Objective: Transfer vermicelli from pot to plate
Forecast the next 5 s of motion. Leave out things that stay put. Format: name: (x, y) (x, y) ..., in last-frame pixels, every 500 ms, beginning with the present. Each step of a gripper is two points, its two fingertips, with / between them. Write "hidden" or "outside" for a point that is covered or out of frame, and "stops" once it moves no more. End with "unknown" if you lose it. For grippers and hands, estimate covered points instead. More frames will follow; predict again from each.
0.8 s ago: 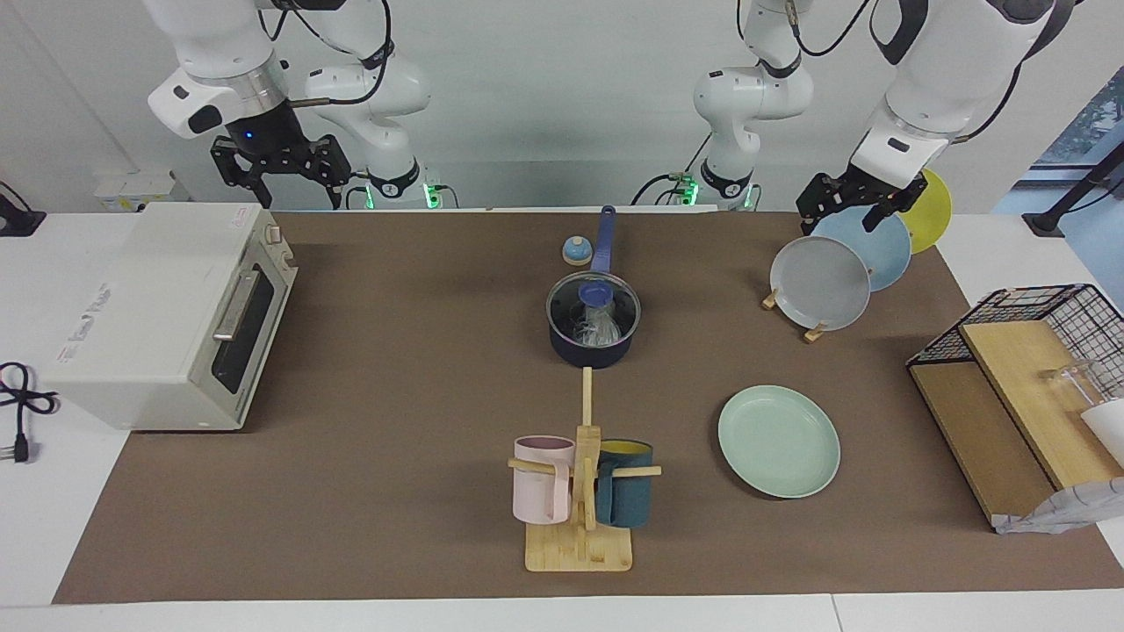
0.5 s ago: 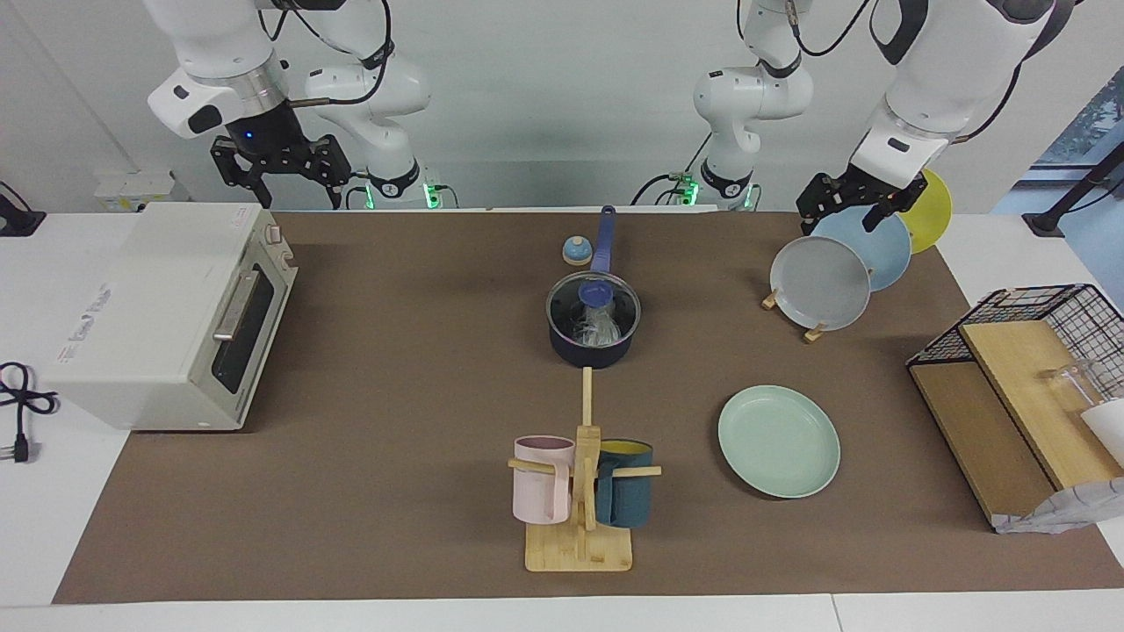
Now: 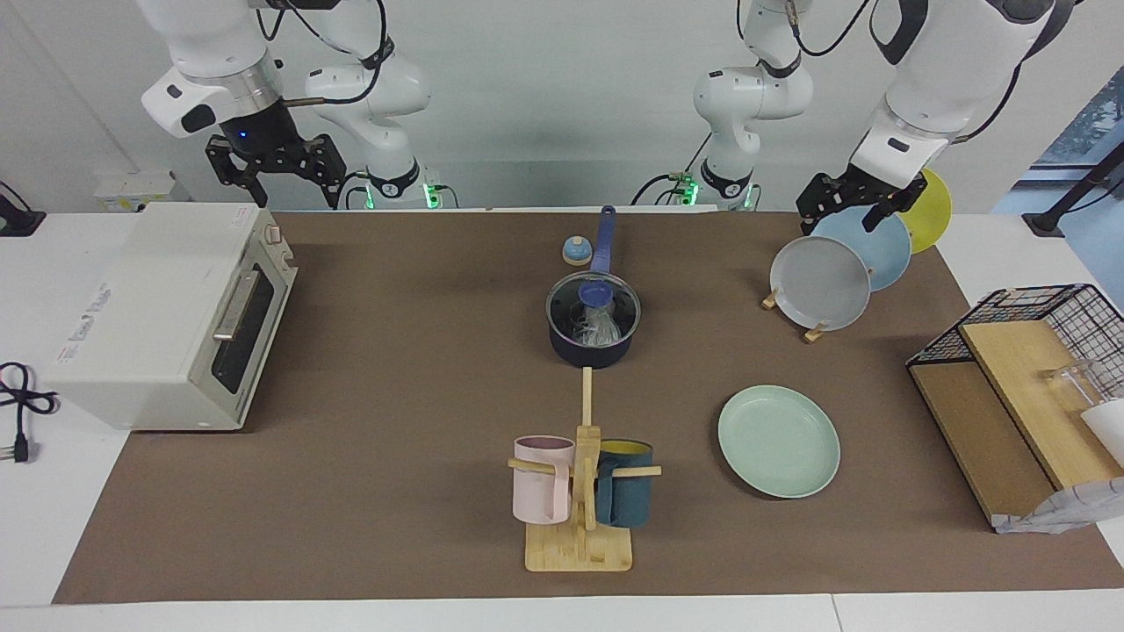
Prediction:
glass lid with blue knob: (594, 309) (594, 309) (594, 309) (594, 309) (594, 309) (594, 309) (594, 309) (593, 309) (583, 314) (532, 334) (444, 374)
robot's left gripper: (810, 231)/(867, 226) (810, 231)/(867, 226) (810, 231)/(867, 226) (812, 231)/(869, 226) (814, 231)/(871, 226) (815, 232)/(872, 227) (817, 233)/(874, 227) (819, 233)/(876, 227) (820, 235)/(877, 230) (769, 242)/(828, 239) (656, 268)/(710, 270)
robot's right gripper: (266, 203)/(331, 203) (344, 215)/(406, 212) (501, 247)/(559, 248) (562, 270)/(616, 272) (566, 270)/(617, 271) (572, 291)/(621, 290) (574, 295)/(622, 295) (580, 299)/(612, 299) (570, 307)/(594, 307) (523, 323)/(548, 322) (431, 361)/(456, 359)

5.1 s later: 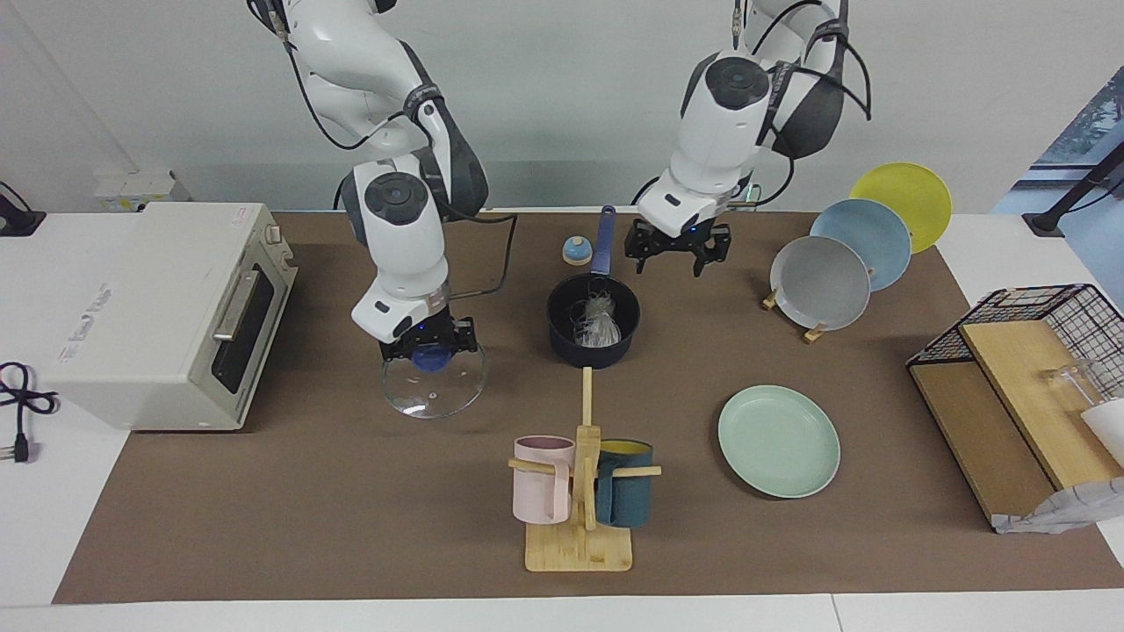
glass lid with blue knob: (432, 379) (405, 388) stops
white vermicelli bundle: (599, 327) (599, 327) (599, 327) (597, 328) (592, 330) (633, 316) (706, 330) (787, 397) (781, 432) (776, 441) (773, 439)
robot's left gripper: (642, 272)/(695, 274) (577, 300)/(624, 304) (569, 311)/(614, 315) (569, 319)/(607, 323) (584, 324)/(596, 325) (602, 290)/(614, 291) (722, 301)/(736, 301) (781, 371)/(794, 372) (773, 413)/(786, 415) (769, 411)/(808, 417) (812, 325)/(870, 328)
robot's right gripper: (421, 367)/(446, 364) (394, 374)/(418, 371) (391, 373)/(416, 370) (378, 372)/(426, 366) (336, 329)/(394, 328) (286, 268)/(350, 272) (271, 241)/(336, 246) (260, 229)/(323, 235) (255, 238)/(317, 241) (251, 242)/(313, 245) (245, 243)/(307, 246)

